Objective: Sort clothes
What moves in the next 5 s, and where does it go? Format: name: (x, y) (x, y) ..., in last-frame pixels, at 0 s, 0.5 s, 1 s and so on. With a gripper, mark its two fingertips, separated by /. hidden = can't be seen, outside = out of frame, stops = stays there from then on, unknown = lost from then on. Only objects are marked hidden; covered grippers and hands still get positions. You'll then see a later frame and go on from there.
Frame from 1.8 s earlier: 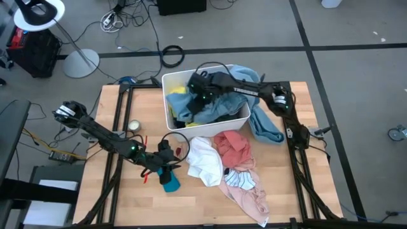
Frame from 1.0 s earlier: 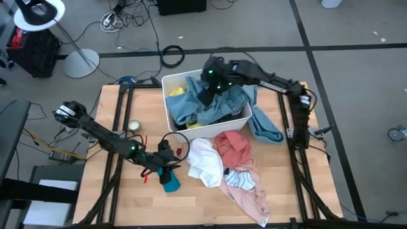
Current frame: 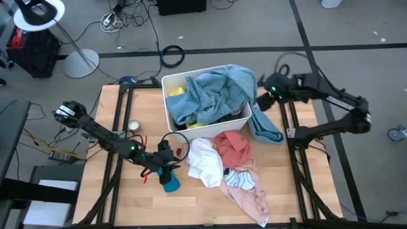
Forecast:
blue jeans: (226, 102) (226, 102) (226, 102) (226, 100) (222, 94) (214, 88) (209, 90) (210, 100) (210, 102) (211, 101) (213, 100)
robot's right gripper: (264, 98)/(272, 94) (254, 128)/(260, 123) (257, 136)/(262, 130) (256, 121)/(256, 121) (264, 84)/(264, 84) (217, 47)/(217, 47) (190, 34)/(190, 34) (205, 92)/(205, 92) (192, 111)/(195, 108) (193, 102)/(198, 96) (222, 81)/(229, 75)

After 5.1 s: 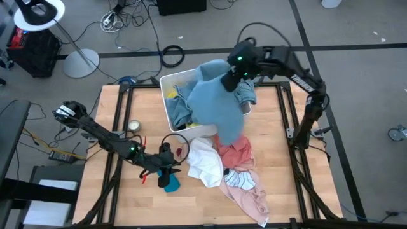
blue jeans: (213, 100) (212, 99) (212, 98) (211, 97) (212, 96) (211, 98) (211, 98) (211, 98) (211, 98) (210, 98) (204, 100)
robot's right gripper: (227, 77)/(234, 71) (218, 40)/(225, 36) (212, 90)/(218, 85) (215, 99)/(220, 94) (222, 84)/(227, 79) (247, 71)/(254, 67) (250, 76)/(256, 73) (253, 74)/(258, 70) (252, 77)/(255, 71) (248, 66)/(248, 66) (212, 86)/(212, 86)

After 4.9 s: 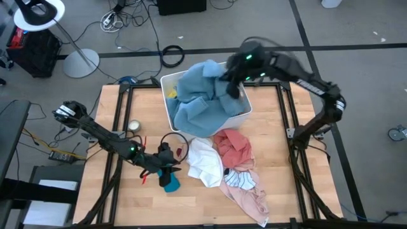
robot's right gripper: (220, 79)/(220, 78) (202, 104)/(203, 103) (208, 96)/(211, 92) (220, 88)/(223, 84) (194, 106)/(194, 104) (190, 103)/(190, 103) (196, 90)/(197, 89) (231, 100)/(234, 95) (251, 129)/(256, 122) (242, 148)/(247, 142) (239, 142)/(242, 138)

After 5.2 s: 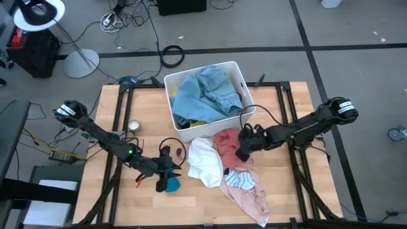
coral red garment: (233, 148) (231, 146) (225, 95) (223, 98) (220, 101) stops
white garment: (205, 162) (205, 162) (205, 162) (205, 162) (205, 162) (205, 162) (205, 162) (205, 162) (205, 162) (205, 162) (205, 151)
robot's left gripper: (181, 169)/(181, 175) (181, 169)/(181, 175) (181, 169)/(181, 175) (181, 169)/(181, 175) (181, 169)/(181, 175) (181, 169)/(181, 175) (181, 169)/(181, 175) (181, 169)/(181, 175) (177, 177)/(177, 183) (176, 180)/(175, 186) (177, 181)/(176, 187)
robot's right gripper: (241, 143)/(241, 142) (231, 131)/(231, 131) (230, 68)/(230, 68) (213, 57)/(213, 57) (207, 93)/(209, 92) (203, 106)/(207, 101) (208, 94)/(212, 88) (231, 100)/(235, 93) (233, 139)/(238, 131) (215, 163)/(218, 155) (210, 163)/(210, 161)

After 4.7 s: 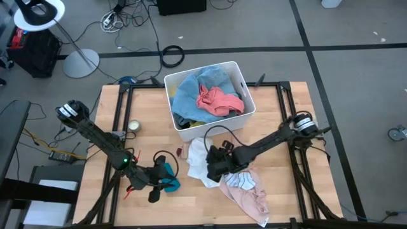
white garment: (205, 162) (205, 144) (204, 126) (204, 108) (207, 90) (205, 100) (205, 97) stops
small light pink cloth: (243, 153) (243, 153) (243, 153) (243, 153) (243, 153) (243, 153) (243, 153) (243, 153) (243, 153) (244, 151) (248, 146)
robot's right gripper: (212, 163)/(215, 156) (211, 160)/(211, 160) (213, 143)/(213, 143) (209, 91)/(209, 91) (205, 85)/(207, 83) (196, 107)/(202, 101) (200, 102)/(206, 96) (224, 107)/(231, 98) (238, 136)/(245, 127) (242, 150)/(249, 144) (248, 154)/(253, 151)

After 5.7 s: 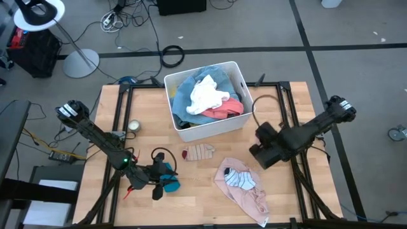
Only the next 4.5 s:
small light pink cloth: (253, 140) (227, 112) (202, 99) stops
teal sock: (169, 178) (169, 178) (169, 178) (169, 178) (169, 178) (169, 178) (169, 178) (171, 171) (181, 140) (189, 116)
robot's left gripper: (178, 175)/(178, 181) (178, 174)/(178, 180) (178, 174)/(178, 180) (178, 174)/(178, 180) (178, 174)/(178, 180) (176, 176)/(176, 182) (165, 171)/(166, 177) (167, 172)/(168, 175) (176, 160)/(176, 160) (187, 102)/(187, 102)
robot's right gripper: (262, 137)/(262, 137) (233, 101)/(233, 101) (202, 88)/(202, 87) (194, 105)/(199, 100) (198, 103)/(203, 97) (226, 104)/(232, 96) (244, 129)/(250, 119) (250, 161)/(255, 151) (241, 174)/(246, 166) (236, 171)/(240, 164)

